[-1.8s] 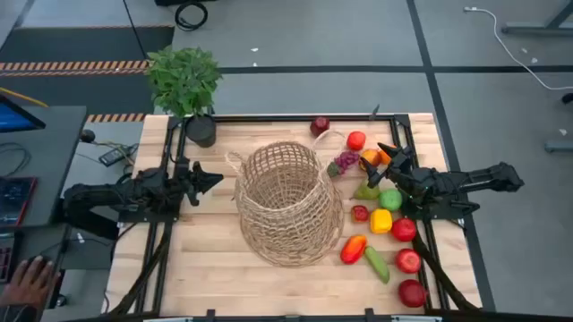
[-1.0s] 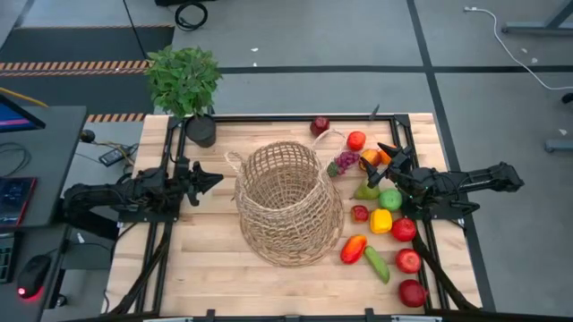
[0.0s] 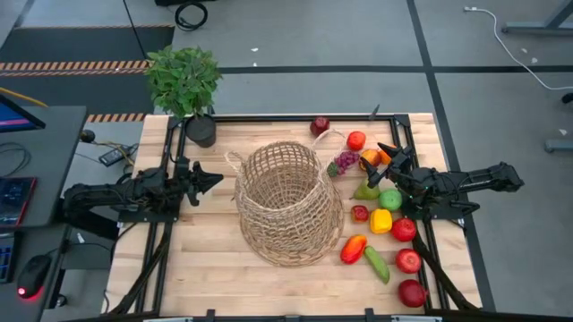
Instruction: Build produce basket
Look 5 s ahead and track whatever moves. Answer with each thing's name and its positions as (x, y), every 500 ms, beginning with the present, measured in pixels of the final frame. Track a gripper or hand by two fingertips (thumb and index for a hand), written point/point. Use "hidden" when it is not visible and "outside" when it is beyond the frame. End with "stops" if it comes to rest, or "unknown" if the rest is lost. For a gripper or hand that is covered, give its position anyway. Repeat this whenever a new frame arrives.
robot's left gripper: (223, 177)/(223, 178) (218, 167)/(218, 167) (212, 157)/(212, 157) (229, 128)/(229, 129) (284, 86)/(284, 86) (320, 79)/(321, 79) (336, 84)/(336, 84) (326, 107)/(330, 110) (324, 110)/(334, 121) (327, 112)/(337, 123) (320, 116)/(331, 126)

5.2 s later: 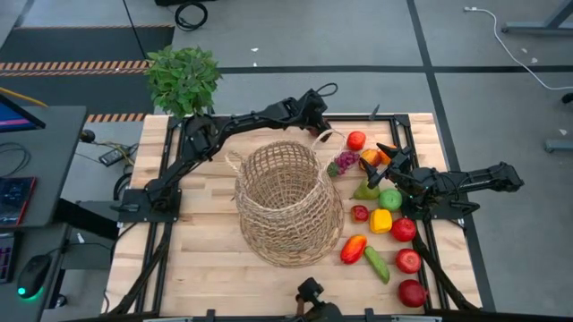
human hand: (296, 317)/(300, 299) (297, 316)/(300, 298) (293, 316)/(295, 301) (297, 318)/(299, 304) (305, 319)/(309, 304) (305, 320)/(308, 309) outside (315, 318)/(323, 301) (311, 319)/(317, 302) outside outside
robot's left gripper: (318, 115)/(330, 126) (315, 113)/(327, 125) (309, 118)/(322, 128) (315, 120)/(327, 129) (323, 117)/(334, 128) (324, 124)/(334, 135) (334, 123)/(341, 137) (337, 112)/(346, 123) (333, 117)/(343, 127) (326, 125)/(335, 135) (319, 134)/(326, 145)

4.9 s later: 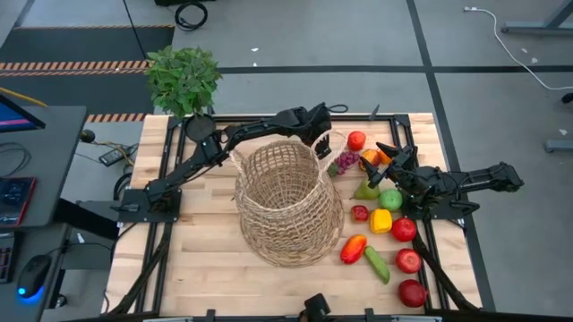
dark red apple: (316, 131) (309, 136) (297, 146) (294, 149) (291, 152) (284, 156) (279, 158) (278, 158) (277, 159) (275, 160) (271, 161)
robot's left gripper: (319, 137)/(326, 147) (315, 134)/(320, 142) (303, 141)/(307, 148) (301, 132)/(305, 137) (300, 132)/(301, 134) (289, 137)/(289, 138) (282, 131)/(282, 131) (302, 137)/(302, 137) (296, 145)/(296, 145) (289, 142)/(290, 142) (280, 147)/(280, 147)

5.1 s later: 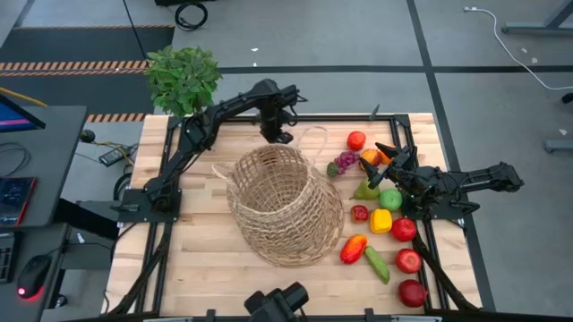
robot's left gripper: (273, 147)/(273, 147) (280, 143)/(280, 143) (266, 151)/(266, 151) (268, 136)/(268, 136) (267, 121)/(267, 121) (285, 98)/(285, 99) (278, 100)/(278, 100) (265, 112)/(265, 112) (258, 119)/(258, 130) (254, 130)/(250, 143) (249, 143)/(247, 160)

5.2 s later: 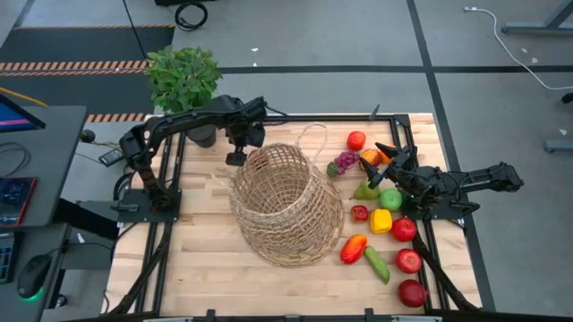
dark red apple: (261, 165) (261, 165) (261, 165) (261, 165) (260, 164) (259, 163) (257, 161) (254, 157) (264, 138) (274, 119) (286, 111)
robot's left gripper: (250, 144)/(246, 161) (247, 124)/(245, 142) (252, 142)/(244, 158) (256, 145)/(248, 160) (257, 148)/(256, 164) (263, 150)/(263, 166) (261, 150)/(261, 165) (258, 148)/(259, 161) (251, 131)/(251, 146) (261, 105)/(267, 120) (279, 107)/(288, 114)

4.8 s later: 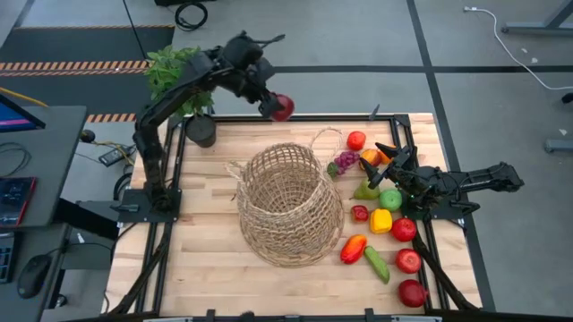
dark red apple: (280, 107) (295, 116) (289, 81) (287, 59) (289, 62) (290, 69) (292, 77) (292, 92) (291, 108) (289, 128) (284, 155)
robot's left gripper: (276, 99)/(284, 108) (289, 112)/(295, 120) (286, 62)/(281, 81) (276, 41)/(282, 80) (270, 44)/(284, 72) (269, 47)/(284, 69) (284, 52)/(281, 85) (290, 85)/(283, 78) (289, 88)/(283, 74) (276, 134)/(282, 143) (273, 160)/(282, 173)

